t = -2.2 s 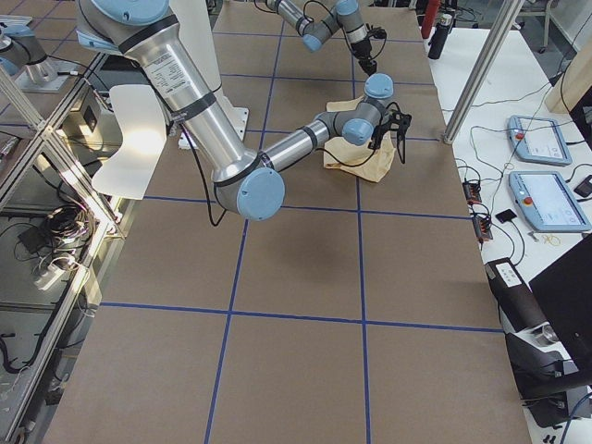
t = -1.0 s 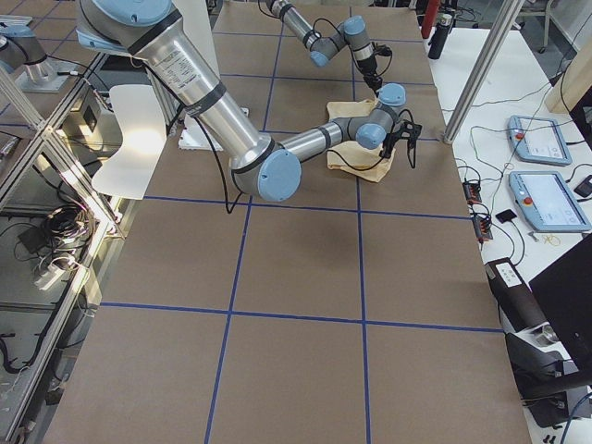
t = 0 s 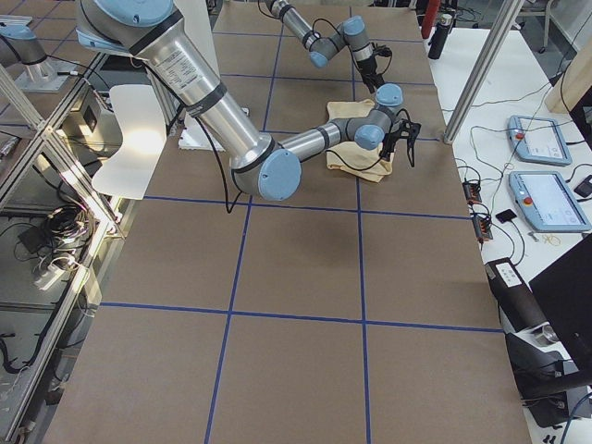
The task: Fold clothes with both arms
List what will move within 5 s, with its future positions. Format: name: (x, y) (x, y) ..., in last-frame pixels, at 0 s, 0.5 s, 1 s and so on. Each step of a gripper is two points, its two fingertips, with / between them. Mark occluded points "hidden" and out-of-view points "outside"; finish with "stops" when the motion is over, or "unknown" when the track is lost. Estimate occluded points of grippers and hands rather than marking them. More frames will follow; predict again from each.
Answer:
pale yellow shirt: (360, 140) (360, 140) (361, 140) (362, 140) (362, 140) (362, 140) (362, 140) (363, 140) (352, 137) (339, 133) (317, 130)
robot's left gripper: (373, 94)/(382, 97) (370, 87)/(379, 89) (366, 80)/(375, 82) (364, 78)/(372, 80) (363, 78)/(372, 80) (362, 79)/(371, 81) (361, 80)/(370, 82) (361, 80)/(369, 82) (361, 80)/(369, 82) (358, 78)/(366, 80) (354, 75)/(362, 78)
robot's right gripper: (391, 152)/(387, 160) (385, 144)/(378, 162) (351, 148)/(343, 166) (334, 153)/(326, 170) (333, 154)/(325, 171) (336, 154)/(328, 170) (337, 154)/(329, 170) (337, 156)/(331, 168) (334, 157)/(334, 158) (312, 128)/(312, 129) (279, 111)/(279, 112)

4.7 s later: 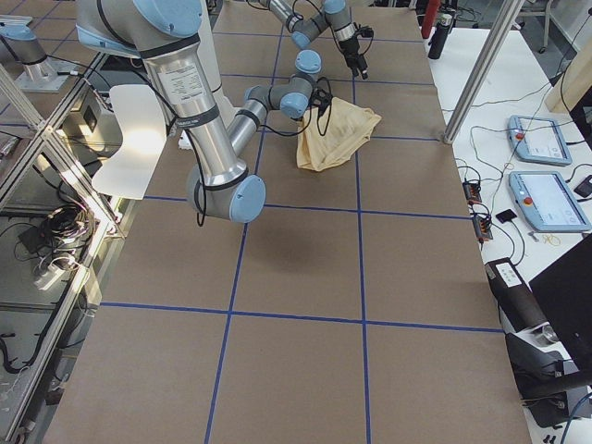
pale yellow shirt: (335, 132) (307, 129) (303, 129) stops
robot's left gripper: (357, 77)/(365, 80) (353, 74)/(361, 77) (352, 73)/(360, 76) (349, 75)/(357, 79) (343, 84)/(349, 89) (340, 86)/(346, 92) (328, 89)/(332, 94) (323, 88)/(327, 94) (324, 94)/(328, 100) (324, 96)/(328, 102) (325, 98)/(328, 104)
robot's right gripper: (300, 119)/(300, 120) (271, 107)/(270, 108) (267, 101)/(262, 109) (286, 95)/(276, 111) (309, 97)/(301, 115) (326, 106)/(319, 125) (336, 116)/(331, 135) stops

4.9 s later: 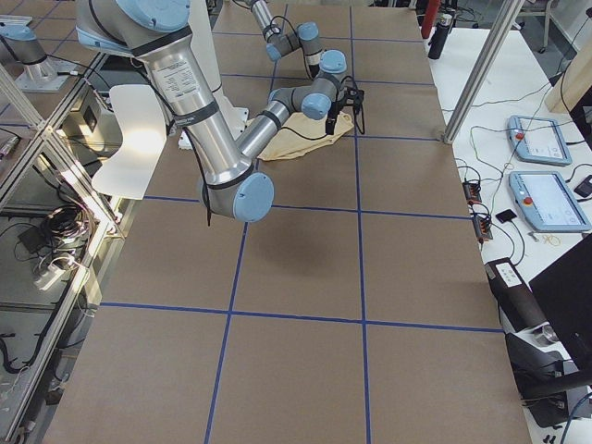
pale yellow shirt: (301, 130) (301, 130) (301, 130) (306, 130) (311, 130) (317, 129) (324, 128) (331, 128) stops
robot's left gripper: (325, 98)/(328, 104) (326, 101)/(329, 105) (327, 103)/(328, 104) (332, 104)/(332, 104) (348, 107)/(348, 107) (358, 111)/(358, 111) (370, 112)/(370, 112) (379, 111)/(379, 111) (384, 96)/(389, 100) (369, 75)/(375, 80) (365, 69)/(370, 73)
robot's right gripper: (337, 115)/(331, 134) (337, 114)/(331, 133) (337, 114)/(332, 133) (338, 115)/(333, 134) (341, 117)/(335, 136) (342, 121)/(336, 140) (343, 123)/(337, 142) (344, 123)/(338, 142) (339, 124)/(334, 142) (326, 121)/(325, 138) (311, 126)/(314, 140)

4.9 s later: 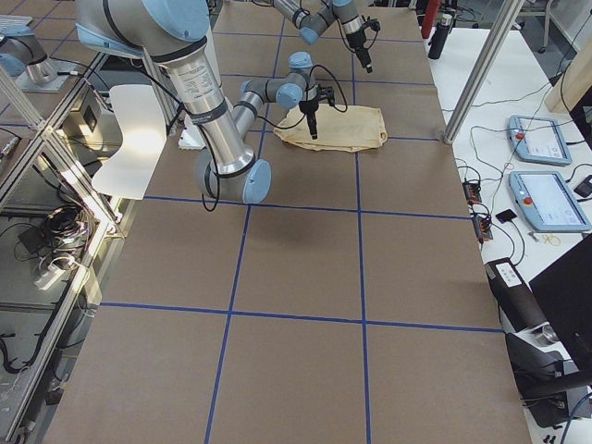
robot's left gripper: (365, 69)/(370, 73) (364, 68)/(369, 73) (364, 69)/(369, 73) (364, 69)/(369, 74) (364, 69)/(369, 74) (363, 69)/(368, 74) (363, 70)/(368, 75) (364, 70)/(369, 75) (364, 70)/(369, 75) (362, 70)/(367, 74) (343, 68)/(349, 69)
robot's right gripper: (313, 125)/(315, 139) (303, 134)/(306, 146) (300, 138)/(304, 149) (300, 144)/(304, 154) (308, 147)/(313, 158) (328, 131)/(334, 143) (349, 132)/(355, 144) (354, 143)/(359, 154) (357, 153)/(363, 164) (358, 140)/(362, 154) (348, 127)/(348, 143)

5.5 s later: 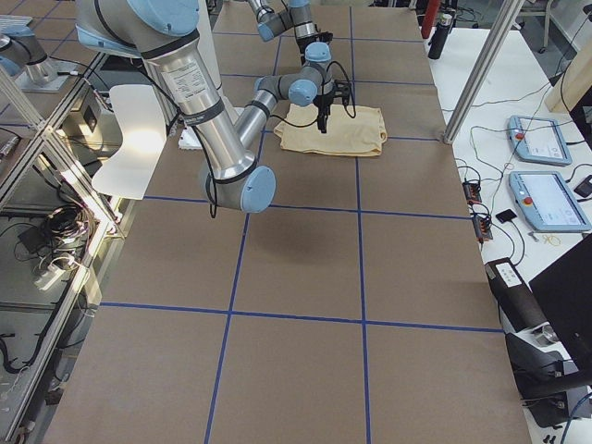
robot's left gripper: (312, 82)/(320, 82) (298, 97)/(306, 98) (291, 102)/(299, 105) (288, 107)/(296, 110) (290, 109)/(296, 112) (295, 110)/(297, 111) stops
robot's right gripper: (328, 116)/(325, 133) (317, 110)/(313, 127) (315, 108)/(311, 125) (314, 108)/(310, 126) (313, 109)/(309, 126) (313, 109)/(309, 127) (305, 108)/(299, 125) (297, 113)/(288, 128) (302, 118)/(290, 130) (299, 125)/(286, 137) (296, 128)/(284, 140)

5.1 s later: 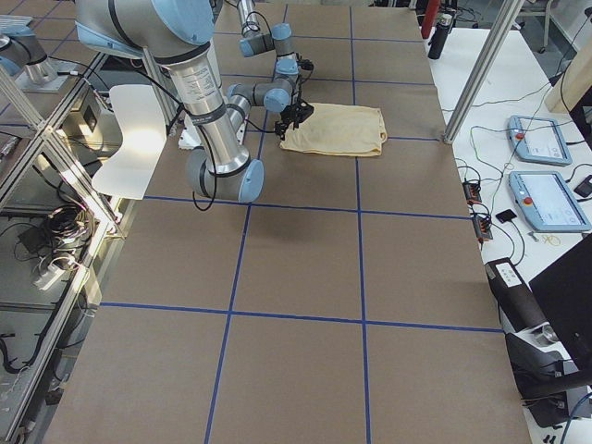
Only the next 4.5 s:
pale yellow shirt: (333, 130) (333, 130) (333, 130) (333, 130) (333, 130) (333, 130) (333, 130) (333, 131) (325, 131) (317, 131)
robot's left gripper: (296, 110)/(297, 110) (296, 110)/(297, 110) (296, 110)/(297, 110) (296, 110)/(297, 110) (296, 110)/(297, 110) (296, 110)/(296, 110) (296, 110)/(296, 111) (296, 110)/(296, 110) (291, 107)/(292, 107) (273, 112)/(274, 112)
robot's right gripper: (296, 129)/(283, 140) (294, 130)/(281, 141) (293, 131)/(279, 142) (292, 133)/(278, 143) (291, 134)/(279, 143) (291, 135)/(281, 143) (288, 137)/(285, 140) (289, 136)/(288, 136) (286, 138)/(285, 139) (275, 138)/(274, 138)

